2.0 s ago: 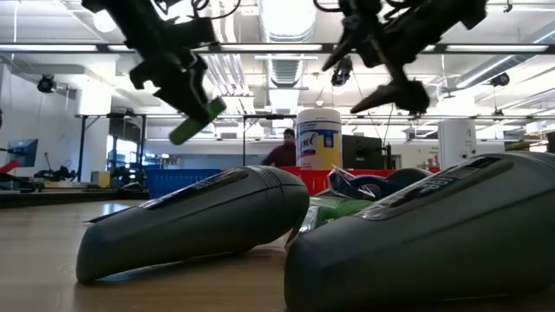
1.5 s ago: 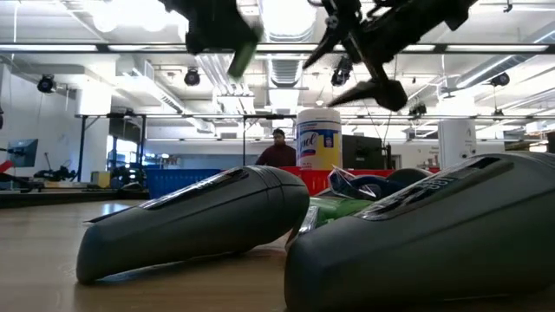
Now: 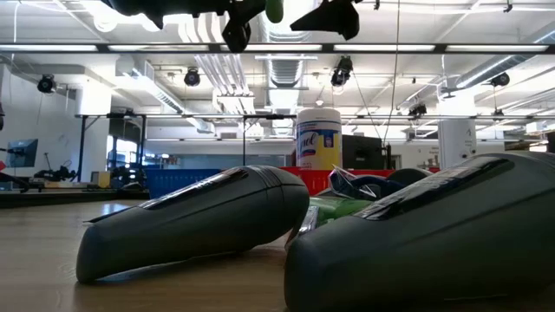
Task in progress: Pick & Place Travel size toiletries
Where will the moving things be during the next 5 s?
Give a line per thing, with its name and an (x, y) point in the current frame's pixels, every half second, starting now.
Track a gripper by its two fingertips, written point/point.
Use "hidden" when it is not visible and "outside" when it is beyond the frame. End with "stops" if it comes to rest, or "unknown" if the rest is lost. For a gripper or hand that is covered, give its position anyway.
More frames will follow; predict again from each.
small green tube: (275, 3) (279, 8) (283, 13) (287, 18) (297, 33) (346, 85) (400, 137) hidden hidden hidden hidden
robot's left gripper: outside outside outside (295, 9)/outside (294, 23)/(293, 1) (262, 66)/(264, 39) (217, 87)/(221, 67) (149, 134)/(123, 116) (167, 170)/(128, 160) (198, 221)/(168, 221) (188, 233)/(169, 237)
robot's right gripper: outside/(291, 29) outside/(278, 29) outside/(277, 32) (272, 12)/(276, 27) (280, 30)/(284, 43) (344, 93)/(352, 100) (394, 166)/(410, 172) (376, 151)/(404, 162) (371, 128)/(403, 140) (394, 115)/(418, 127) (409, 106)/(433, 121)

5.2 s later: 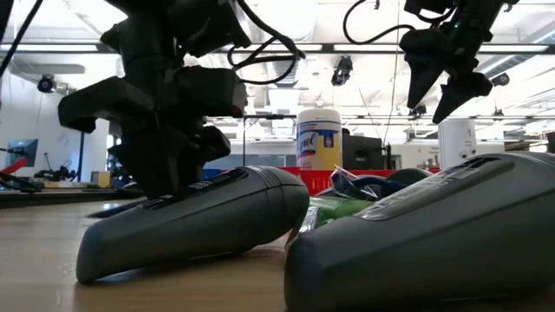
thin flat packet: (127, 209) (257, 119) (264, 154) hidden hidden hidden hidden hidden hidden hidden hidden
robot's left gripper: (191, 220)/(178, 221) (261, 122)/(271, 115) (267, 157)/(280, 150) (271, 151)/(287, 140) (273, 155)/(245, 162) (281, 183)/(256, 192) (256, 202)/(227, 207) (230, 207)/(196, 209) (215, 211)/(189, 213) (239, 168)/(227, 170) (272, 119)/(284, 109)
robot's right gripper: (411, 108)/(435, 123) (403, 106)/(430, 120) (400, 105)/(426, 118) (400, 106)/(426, 119) (408, 104)/(430, 123) (410, 101)/(432, 121) (409, 101)/(431, 121) (408, 102)/(431, 121) (408, 102)/(430, 121) (439, 83)/(449, 114) (436, 96)/(459, 120)

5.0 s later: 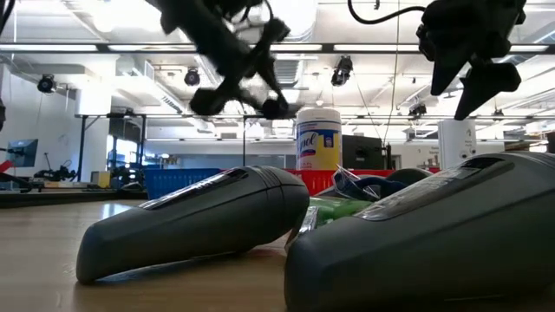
dark blue razor: (366, 185) (366, 185) (366, 185) (366, 185) (368, 186) (362, 167) (356, 148) (349, 129) hidden hidden hidden
gray toiletry bottle: (395, 189) (395, 189) (395, 189) (395, 189) (395, 189) (380, 191) (365, 194) (349, 196) stops
robot's left gripper: (272, 119)/(284, 109) (249, 171)/(263, 164) (249, 165)/(269, 154) (232, 86)/(241, 69) (214, 76)/(219, 58) (209, 79)/(213, 61) (207, 58)/(209, 38) (206, 47)/(207, 29) (204, 46)/(205, 27) (200, 52)/(200, 34) (200, 52)/(199, 36)
robot's right gripper: (436, 96)/(459, 120) (456, 84)/(457, 117) (506, 103)/(441, 127) (494, 141)/(391, 141) (495, 230)/(395, 217) (471, 227)/(406, 222) (443, 164)/(402, 168) (321, 128)/(339, 138) (310, 157)/(338, 165) (348, 119)/(378, 140) (338, 194)/(378, 202)

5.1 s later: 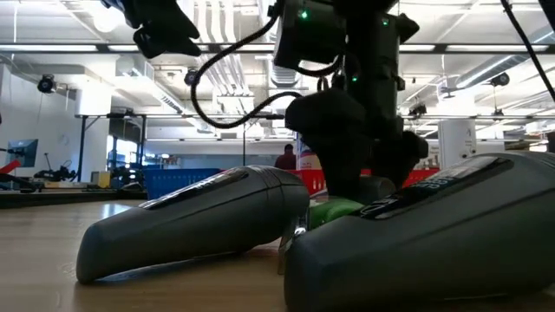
gray bottle with dark label: (195, 221) (195, 221) (195, 221) (195, 221) (195, 221) (195, 221) (193, 221) (192, 210) (212, 168) (255, 106) (298, 44)
robot's left gripper: (199, 54)/(198, 37) (188, 64)/(185, 51) (189, 64)/(188, 51) (180, 78)/(176, 63) (184, 106)/(178, 77) (222, 155)/(240, 123) (224, 179)/(277, 128) (197, 240)/(235, 249) (242, 135)/(252, 128) (291, 23)/(298, 11) (312, 50)/(324, 41)
robot's right gripper: (341, 211)/(379, 214) (351, 167)/(371, 173) (319, 153)/(349, 160) (345, 93)/(367, 119) (497, 82)/(446, 115) outside/(494, 116) outside outside (545, 49)/(527, 88) outside/(377, 48) outside/(371, 52)

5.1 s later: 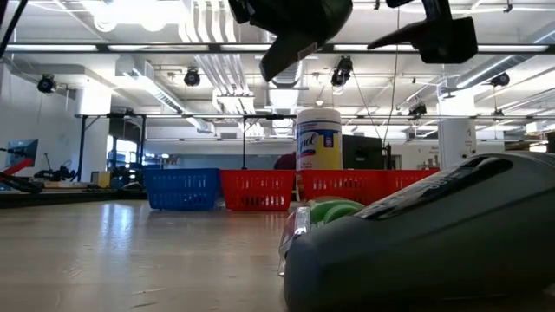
gray bottle with dark label: (307, 31) hidden hidden hidden hidden hidden hidden hidden hidden (330, 1) (332, 95)
robot's left gripper: (311, 50)/(324, 40) outside outside outside outside outside outside outside outside (302, 1)/outside (237, 26)/outside
robot's right gripper: outside/(369, 48) outside/(390, 34) outside outside outside outside/(321, 7) outside/(322, 17) outside/(320, 6) outside/(319, 4) outside/(326, 23) (323, 120)/(339, 134)

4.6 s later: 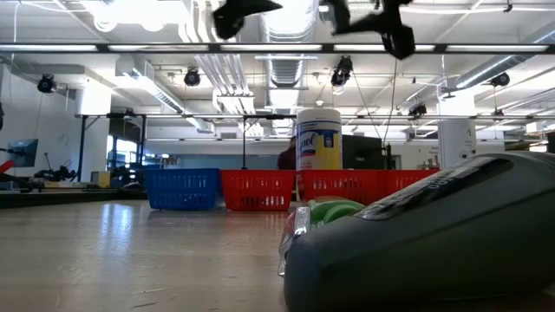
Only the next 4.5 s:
gray bottle with dark label: (336, 9) (331, 116) (328, 168) (327, 173) stops
green deodorant stick: (331, 223) (331, 223) (331, 223) (331, 223) (329, 219) (314, 216) (255, 224) (238, 230) (237, 230) (194, 237)
razor with clear cap: (301, 240) (301, 240) (301, 240) (301, 240) (298, 242) (293, 244) (286, 247) (300, 243) stops
robot's left gripper: (283, 6)/outside (232, 33)/outside (223, 62)/(229, 29) (216, 135)/(239, 101) (261, 177)/(313, 156) (275, 237)/(337, 229) (260, 180)/(258, 182) (246, 164)/(231, 142) (288, 178)/(222, 197) (247, 218)/(172, 230)
robot's right gripper: (320, 12)/(330, 37) (323, 140)/(342, 155) (319, 126)/(348, 146) (438, 82)/(473, 113) (538, 107)/outside outside (549, 109)/outside (545, 111)/outside (549, 109)/outside (550, 110)/outside

